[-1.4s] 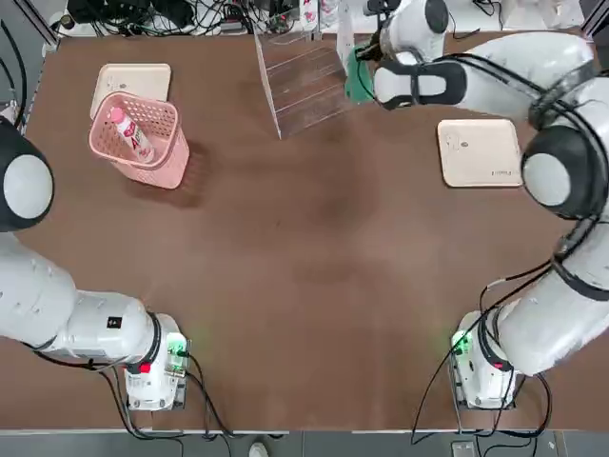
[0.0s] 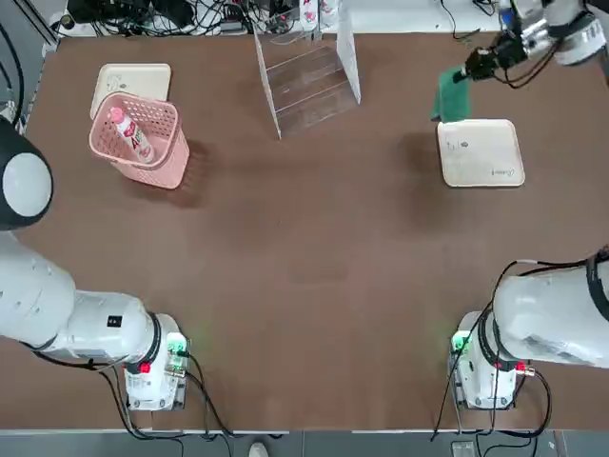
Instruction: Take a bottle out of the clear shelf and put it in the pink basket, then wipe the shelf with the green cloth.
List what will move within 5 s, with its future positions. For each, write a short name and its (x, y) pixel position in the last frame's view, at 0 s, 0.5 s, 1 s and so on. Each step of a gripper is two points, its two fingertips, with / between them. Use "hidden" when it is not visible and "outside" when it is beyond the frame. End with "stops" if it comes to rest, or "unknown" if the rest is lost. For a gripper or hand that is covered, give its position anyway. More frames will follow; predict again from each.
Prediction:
green cloth: (452, 96) (476, 121) (496, 136) (508, 149) (511, 159) stops
right gripper: (453, 76)/(455, 80) (479, 103)/(481, 107) (500, 120)/(501, 124) (513, 135)/(514, 139) (517, 147)/(518, 150) (519, 153)/(520, 156) (522, 154)/(523, 157) (531, 152)/(530, 157) (535, 132)/(533, 139) (513, 90)/(512, 97) (501, 49)/(501, 56)

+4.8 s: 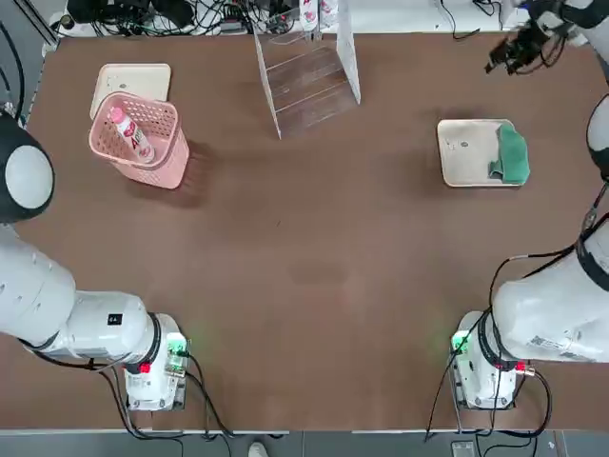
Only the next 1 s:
right gripper: (488, 64)/(487, 71) (521, 26)/(521, 32) (530, 15)/(529, 22)

